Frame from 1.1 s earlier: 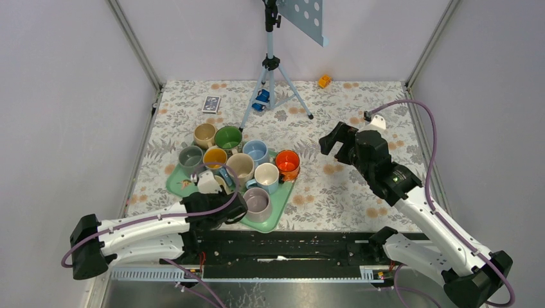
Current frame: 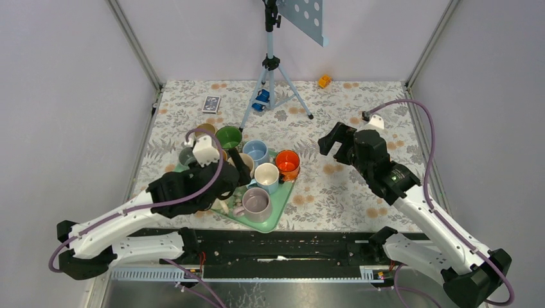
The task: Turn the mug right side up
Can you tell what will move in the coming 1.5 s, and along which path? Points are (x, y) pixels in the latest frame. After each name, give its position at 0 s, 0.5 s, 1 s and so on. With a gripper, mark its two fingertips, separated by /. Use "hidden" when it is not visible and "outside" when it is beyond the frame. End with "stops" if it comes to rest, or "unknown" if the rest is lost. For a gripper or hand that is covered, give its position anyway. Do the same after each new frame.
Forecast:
robot's left gripper: (222, 176)/(248, 168) (240, 140)/(266, 135) (253, 130)/(277, 128) (253, 130)/(277, 128)
robot's right gripper: (320, 140)/(342, 147) (322, 132)/(345, 138) (328, 127)/(351, 130) (328, 127)/(352, 129)

